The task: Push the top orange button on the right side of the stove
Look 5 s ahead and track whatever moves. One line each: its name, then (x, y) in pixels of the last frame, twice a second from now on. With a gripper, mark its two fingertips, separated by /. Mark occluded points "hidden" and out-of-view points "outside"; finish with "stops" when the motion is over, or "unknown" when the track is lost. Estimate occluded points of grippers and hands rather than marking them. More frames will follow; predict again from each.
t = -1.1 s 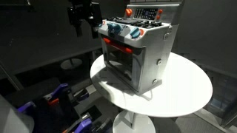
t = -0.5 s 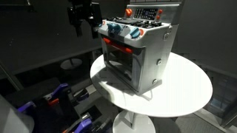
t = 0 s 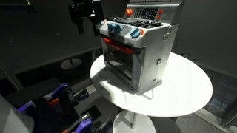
black two-finger gripper: (81, 34)/(97, 35) (95, 20)/(110, 20) (114, 9)/(130, 7) (133, 5)/(149, 2) (148, 6)/(164, 1) (157, 9)/(173, 6) (159, 13)/(174, 10) (159, 15)/(174, 11) (159, 14)/(174, 11) (155, 11)/(171, 7) (141, 3)/(158, 0)

